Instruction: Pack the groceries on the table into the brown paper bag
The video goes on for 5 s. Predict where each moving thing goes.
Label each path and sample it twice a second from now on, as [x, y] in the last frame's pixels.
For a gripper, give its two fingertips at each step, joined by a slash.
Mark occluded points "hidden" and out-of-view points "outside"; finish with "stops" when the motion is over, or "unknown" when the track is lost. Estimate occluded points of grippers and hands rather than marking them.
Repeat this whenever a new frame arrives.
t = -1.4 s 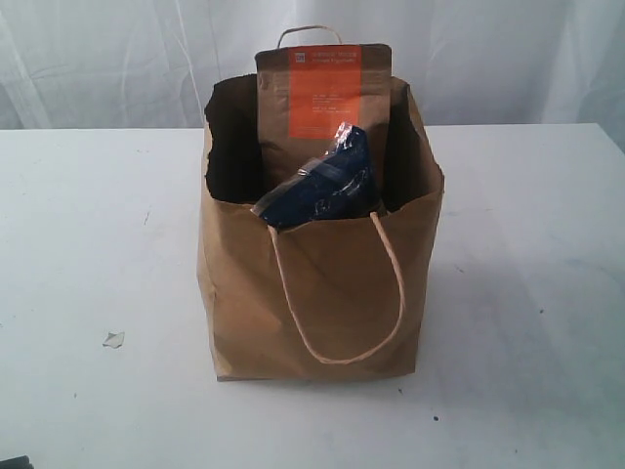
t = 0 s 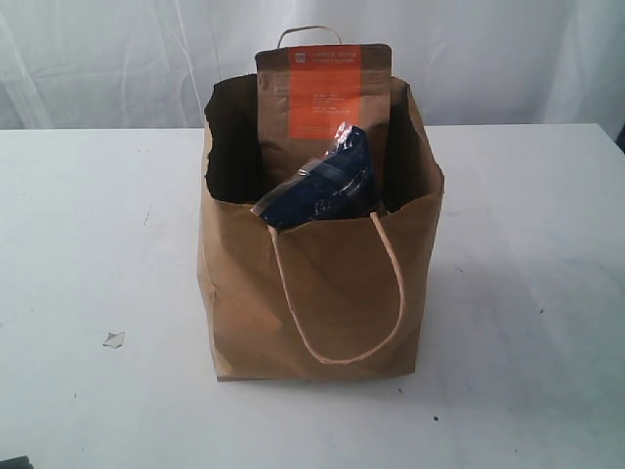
robot's left gripper: [1, 429]/[4, 433] [1, 429]/[4, 433] [1, 429]/[4, 433] outside outside outside stops

